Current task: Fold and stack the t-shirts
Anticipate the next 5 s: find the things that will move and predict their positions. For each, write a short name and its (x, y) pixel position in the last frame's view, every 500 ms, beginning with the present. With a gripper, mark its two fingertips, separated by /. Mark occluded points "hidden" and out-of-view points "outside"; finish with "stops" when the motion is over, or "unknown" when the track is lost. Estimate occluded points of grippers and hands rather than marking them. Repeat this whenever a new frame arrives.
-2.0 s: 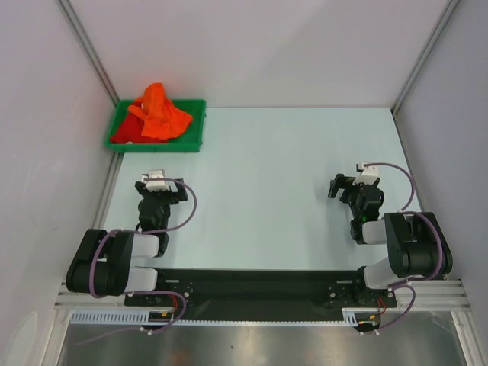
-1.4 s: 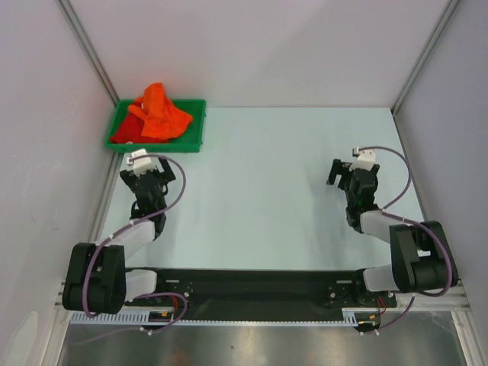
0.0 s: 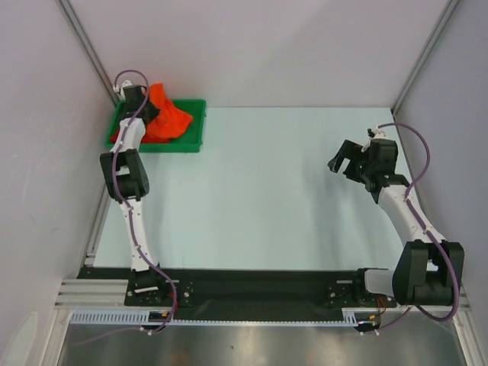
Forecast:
orange t-shirt: (162, 116) (174, 88) (221, 153) (247, 203) (247, 203) (247, 203) (250, 192) (258, 165) (240, 190) (245, 201) (247, 167)
robot's left gripper: (156, 112)/(156, 111) (163, 72)/(163, 72) (218, 77)/(219, 76) (188, 182)/(205, 175) (257, 171)/(272, 177) (256, 178)/(270, 186) (260, 189)/(260, 189) (241, 127)/(241, 127) (177, 137)/(177, 137) (165, 181)/(165, 181) (161, 123)/(161, 123)
robot's right gripper: (329, 164)/(351, 172) (324, 162)/(345, 170) (312, 164)/(332, 174) (301, 190)/(321, 197) (292, 217)/(305, 223) (291, 215)/(302, 220) (292, 213)/(292, 213) (302, 172)/(302, 172) (333, 177)/(333, 177) (348, 196)/(348, 196) (365, 145)/(365, 145)

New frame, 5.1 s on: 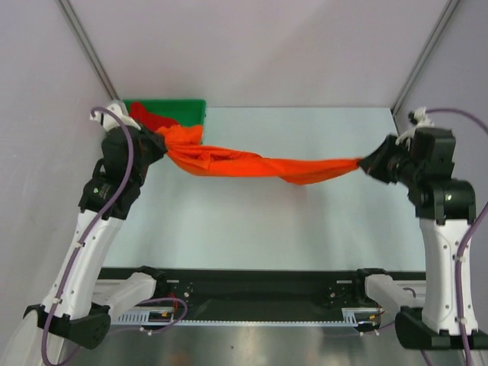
orange t-shirt: (248, 162) (267, 210) (267, 210) (267, 210) (267, 210) (267, 210) (267, 210) (268, 211) (268, 212) (268, 213) (268, 208)
robot's left gripper: (158, 137)/(161, 136) (159, 195)/(181, 186) (212, 199)/(227, 200) (207, 211)/(216, 212) (206, 220)/(214, 221) (208, 221)/(213, 222) (208, 215)/(208, 215) (189, 191)/(189, 191) (182, 197)/(182, 197) (189, 196)/(189, 196) (191, 197)/(191, 197)
robot's right gripper: (360, 162)/(360, 162) (321, 230)/(334, 239) (304, 206)/(318, 213) (304, 217)/(317, 225) (303, 219)/(317, 226) (304, 221)/(317, 228) (305, 224)/(318, 232) (319, 243)/(333, 252) (323, 241)/(329, 253) (328, 262)/(332, 272) (326, 263)/(330, 273)

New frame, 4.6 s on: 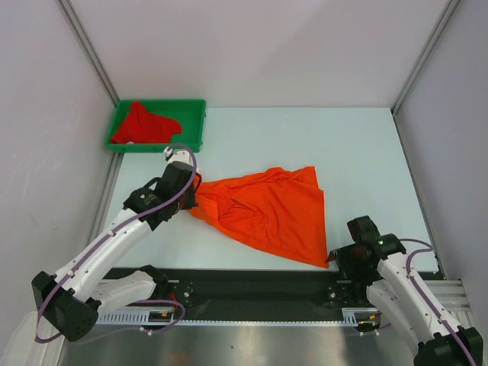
orange t-shirt: (268, 213) (268, 207) (267, 201) (260, 188) (244, 162) (254, 180) (271, 211) (277, 210) (282, 184) (293, 113) (286, 91)
robot's left gripper: (190, 196)/(190, 196) (192, 197)/(192, 197) (192, 196)/(192, 196) (175, 144)/(175, 144) (113, 100)/(113, 100) (112, 74)/(112, 74) (230, 122)/(230, 122) (240, 111)/(240, 111) (229, 86)/(229, 86) (202, 28)/(202, 28) outside
robot's right gripper: (328, 263)/(331, 273) (325, 262)/(328, 272) (326, 264)/(326, 264) (346, 183)/(346, 183) (401, 140)/(401, 140) (412, 139)/(412, 139) (366, 167)/(366, 167) (365, 162)/(365, 162) (376, 152)/(376, 152) (422, 71)/(422, 71) outside

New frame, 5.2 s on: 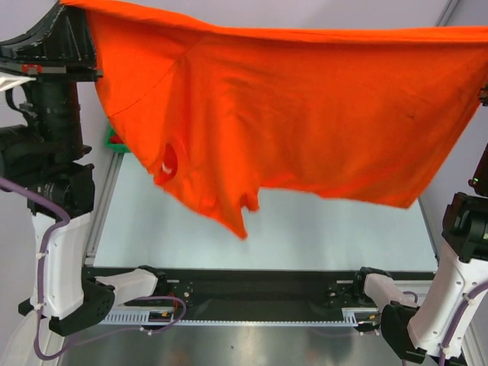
orange t-shirt: (274, 109) (305, 183) (307, 183) (309, 184) (310, 186) (311, 188) (311, 188) (308, 186) (300, 182) stops
robot's left gripper: outside (216, 87)/(216, 87) (241, 114)/(241, 114) (249, 108)/(250, 108) (230, 124)/(244, 123) (237, 154)/(249, 153) (242, 168)/(248, 167) (231, 155)/(231, 155) (214, 154)/(221, 155) (211, 170)/(217, 171) (223, 186)/(231, 184)
robot's right gripper: outside (414, 101)/(414, 101) (389, 131)/(389, 131) (394, 128)/(394, 128) (388, 127)/(401, 133) (310, 164)/(325, 169) (292, 193)/(307, 196) (264, 213)/(273, 213) (253, 236)/(259, 236) (253, 240)/(262, 238) (273, 234)/(283, 234)

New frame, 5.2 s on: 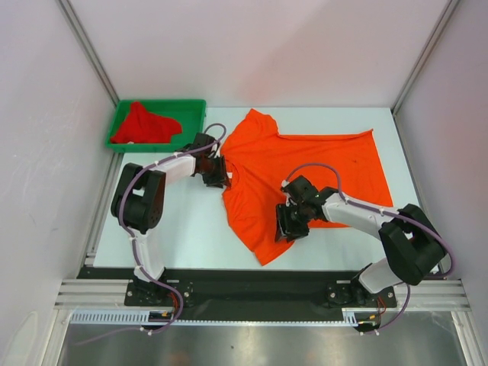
robot's left gripper: (223, 186)/(229, 185) (225, 187)/(228, 186) (230, 186)/(230, 186) (213, 185)/(213, 185) (207, 187)/(207, 187) (198, 176)/(211, 176) (230, 213)/(239, 213) (228, 216)/(237, 216) (217, 224)/(228, 224) (224, 232)/(236, 230) (225, 252)/(234, 245)
robot's right gripper: (276, 240)/(286, 240) (284, 231)/(293, 232) (303, 223)/(312, 226) (356, 208)/(359, 210) (367, 216)/(370, 219) (366, 202)/(378, 211) (383, 209)/(384, 210) (386, 222)/(386, 222) (394, 217)/(395, 218) (365, 191)/(374, 199) (357, 191)/(366, 199)

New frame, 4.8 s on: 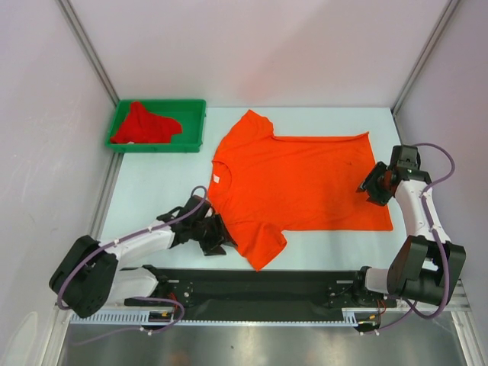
robot's left gripper: (226, 252)/(236, 245) (228, 248)/(234, 241) (232, 242)/(234, 240) (231, 242)/(231, 242) (232, 240)/(232, 240) (232, 239)/(232, 239) (231, 240)/(231, 240) (228, 241)/(228, 241) (231, 226)/(231, 226) (233, 218)/(233, 218) (231, 225)/(231, 225)
robot's right gripper: (358, 191)/(367, 199) (356, 191)/(366, 198) (358, 192)/(368, 200) (380, 219)/(390, 233) (391, 222)/(397, 235) (390, 227)/(393, 235) (394, 226)/(394, 226) (395, 227)/(395, 227) (399, 221)/(399, 221) (387, 222)/(392, 229) (385, 224)/(390, 232)

